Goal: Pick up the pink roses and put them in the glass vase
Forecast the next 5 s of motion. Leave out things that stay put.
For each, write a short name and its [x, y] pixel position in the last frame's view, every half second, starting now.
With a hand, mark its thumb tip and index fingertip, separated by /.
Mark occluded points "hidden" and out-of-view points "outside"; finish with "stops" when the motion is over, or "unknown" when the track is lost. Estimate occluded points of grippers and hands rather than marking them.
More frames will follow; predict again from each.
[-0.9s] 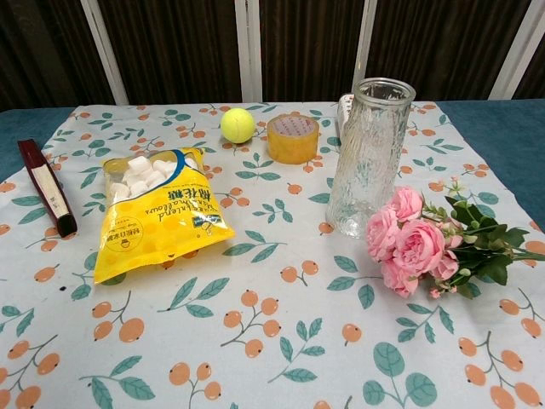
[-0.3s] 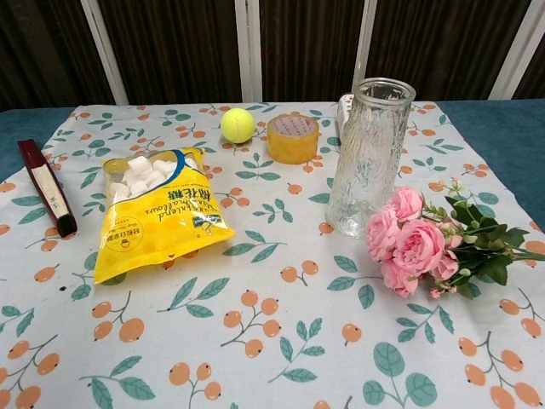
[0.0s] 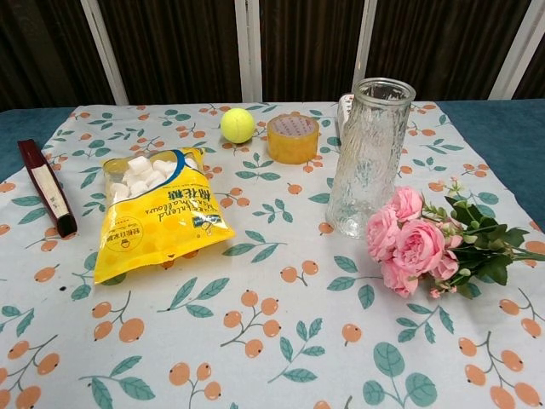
pink rose bouquet: [446, 244] [446, 244] [445, 245] [443, 234] [475, 147] [535, 10] hidden [441, 17] [416, 14] [399, 11] [403, 15]
robot hand with orange fingertips: outside [543, 243]/[491, 145] [465, 280]/[414, 180] [429, 255]/[408, 197] [449, 200]/[433, 142] outside outside outside outside outside outside

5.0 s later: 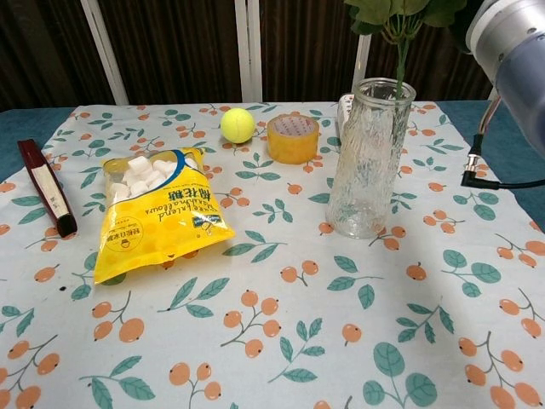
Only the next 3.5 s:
pink rose bouquet: [403, 15] [410, 25] [404, 46] [400, 53] [396, 56] [413, 56] stops
robot hand with orange fingertips: outside outside [403, 1]/[409, 0] [394, 10]/[400, 12] [386, 21]/[395, 24] [410, 58]/[415, 41] [452, 118]/[460, 66] outside

